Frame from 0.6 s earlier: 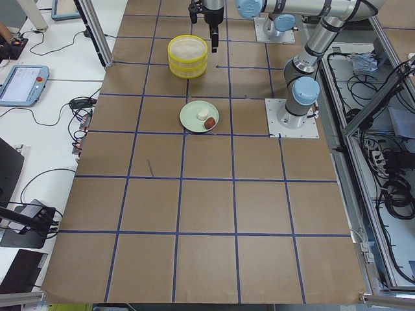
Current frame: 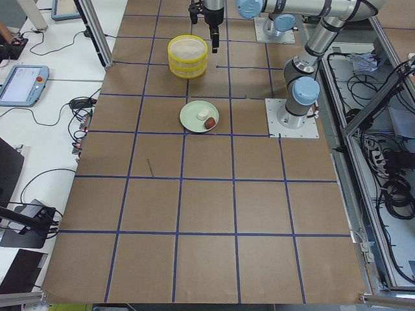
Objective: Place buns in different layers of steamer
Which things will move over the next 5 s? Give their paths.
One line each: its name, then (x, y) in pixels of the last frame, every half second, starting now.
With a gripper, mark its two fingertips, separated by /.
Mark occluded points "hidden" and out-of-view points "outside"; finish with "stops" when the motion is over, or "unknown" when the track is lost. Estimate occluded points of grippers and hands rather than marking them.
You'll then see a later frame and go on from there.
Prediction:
white bun: (203, 114) (203, 114) (203, 114) (203, 114) (203, 114) (202, 113) (193, 99) (184, 85) (185, 76) (185, 67) (185, 64)
yellow steamer layer: (187, 51) (187, 51) (187, 51) (187, 51) (186, 47) (185, 42) (183, 30) (181, 19) (181, 18) (181, 17) (179, 22)
robot's left gripper: (215, 54)/(213, 41) (218, 60)/(217, 48) (216, 86)/(215, 74) (200, 110)/(199, 98) (202, 117)/(201, 104) (207, 118)/(206, 108) (201, 113)/(201, 110) (186, 82)/(186, 80) (184, 57)/(183, 55) (186, 57)/(184, 52) (182, 63)/(181, 51)
robot's right gripper: outside outside (184, 32)/(184, 23) (185, 42)/(186, 34) (186, 41)/(186, 39) (186, 34)/(186, 33) (182, 18)/(182, 17) (180, 9)/(180, 8) stops

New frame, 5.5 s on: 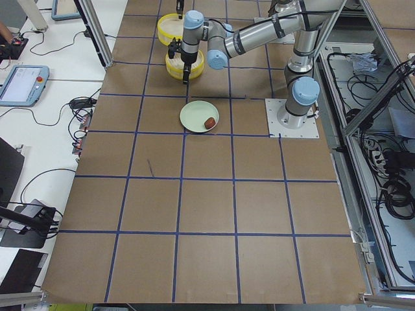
brown bun: (209, 123) (209, 123) (209, 123) (205, 120) (201, 117) (197, 108) (191, 89) (187, 71) (185, 59) (184, 50) (188, 54)
yellow steamer layer: (176, 30) (180, 40) (184, 50) stops
robot's left gripper: (184, 83)/(186, 71) (201, 109)/(203, 96) (209, 124)/(210, 111) (210, 127)/(211, 115) (207, 124)/(207, 119) (198, 113)/(198, 111) (193, 99)/(194, 98) (186, 69)/(186, 68) (183, 41)/(182, 39) (184, 44)/(182, 35) (180, 54)/(179, 42)
robot's right gripper: (181, 19)/(181, 18) (186, 35)/(186, 35) (187, 39)/(187, 38) (187, 40)/(187, 39) (187, 40)/(188, 39) (188, 41)/(188, 40) (183, 30)/(185, 23) outside outside stops

